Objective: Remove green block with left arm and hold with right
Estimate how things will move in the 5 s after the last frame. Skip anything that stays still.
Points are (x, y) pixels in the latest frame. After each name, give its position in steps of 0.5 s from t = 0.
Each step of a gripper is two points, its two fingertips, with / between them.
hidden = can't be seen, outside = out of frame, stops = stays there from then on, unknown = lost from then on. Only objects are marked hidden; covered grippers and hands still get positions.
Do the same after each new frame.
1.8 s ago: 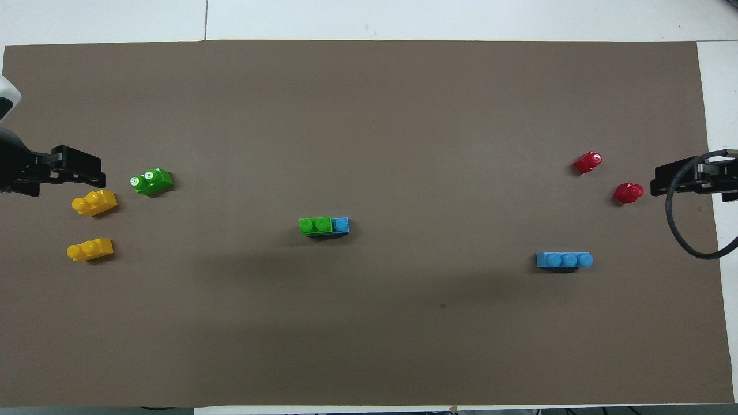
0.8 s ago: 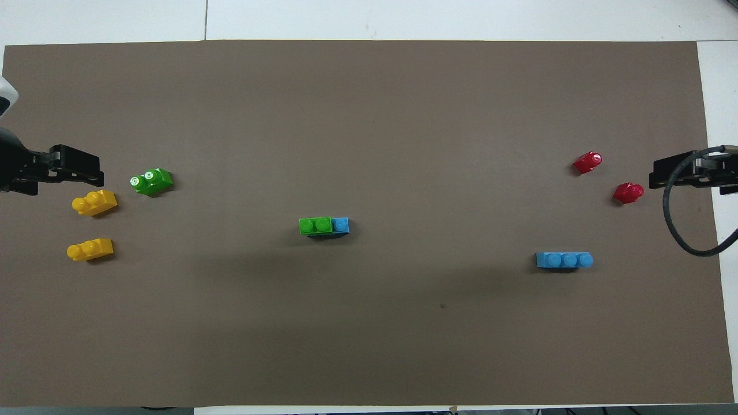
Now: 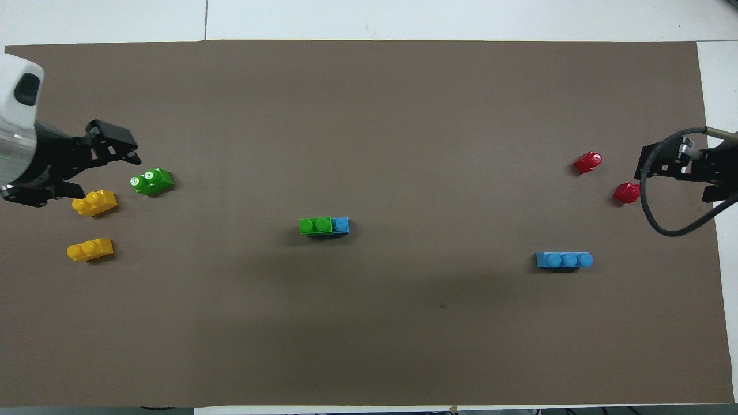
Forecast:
robot's left gripper: (135, 158)/(82, 190) (209, 169)/(174, 213) (240, 170)/(226, 221) (257, 176)/(254, 224) (260, 176)/(262, 223) (278, 181)/(282, 228) (284, 183)/(287, 229) (290, 195)/(297, 240) (291, 195)/(301, 238) (295, 201)/(306, 243) (300, 205)/(311, 246)
robot's right gripper: (705, 193)/(641, 172) (641, 214)/(597, 168) (512, 216)/(500, 161) (432, 223)/(428, 175) (394, 230)/(393, 184) (369, 230)/(368, 187) (347, 235)/(346, 194) (334, 245)/(333, 204) (336, 243)/(335, 205) (338, 233)/(338, 207) (342, 222)/(342, 207)

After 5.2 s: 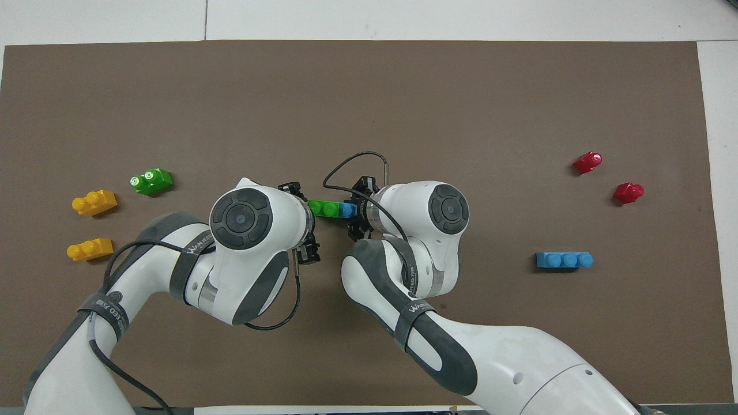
green block: (324, 209) (323, 204) (323, 205) (323, 205) (322, 205) (279, 200) (207, 207) (157, 221) (155, 243) (156, 253) (158, 252)
long blue block: (334, 211) (334, 207) (334, 207) (334, 207) (333, 207) (340, 197) (390, 171) (480, 166) (532, 195) (555, 208) (555, 206)
robot's left gripper: (302, 200)/(313, 242) (308, 183)/(320, 225) (316, 184)/(325, 225) (320, 193)/(324, 220) (319, 196)/(322, 212) (284, 191)/(285, 208) (200, 193)/(195, 211) (147, 205)/(136, 219) (159, 237)/(143, 244) (168, 249)/(153, 255) (166, 246)/(151, 251)
robot's right gripper: (346, 217)/(347, 203) (345, 212)/(346, 198) (343, 214)/(344, 199) (343, 214)/(344, 199) (341, 215)/(342, 200) (341, 212)/(342, 198) (398, 174)/(398, 157) (503, 172)/(502, 156) (550, 205)/(549, 190) (562, 216)/(560, 201) (563, 212)/(562, 197)

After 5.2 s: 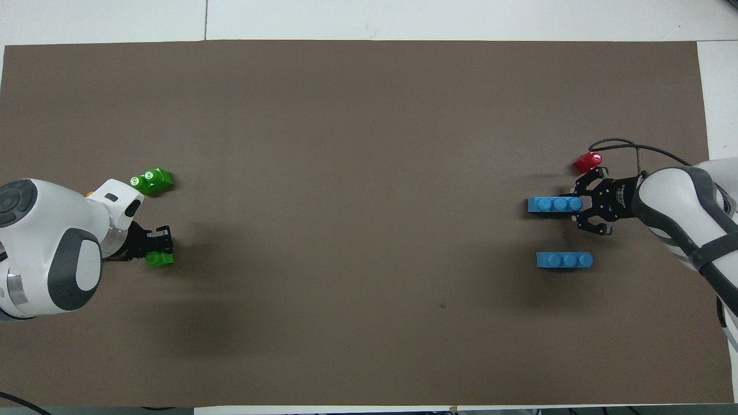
robot's left gripper: (167, 247)/(152, 252) (170, 248)/(152, 253) (175, 237)/(135, 250) (152, 221)/(107, 235) (121, 206)/(70, 222) (97, 199)/(42, 216) (94, 181)/(38, 197) (93, 176)/(36, 192) (102, 181)/(45, 196) (109, 177)/(52, 190) (101, 173)/(42, 186)
robot's right gripper: (562, 212)/(561, 197) (563, 214)/(561, 191) (580, 200)/(577, 161) (607, 180)/(600, 135) (650, 158)/(619, 117) (703, 162)/(648, 145) (719, 181)/(657, 171) (716, 176)/(652, 169) (716, 177)/(652, 171) (731, 177)/(665, 172) (731, 183)/(664, 177)

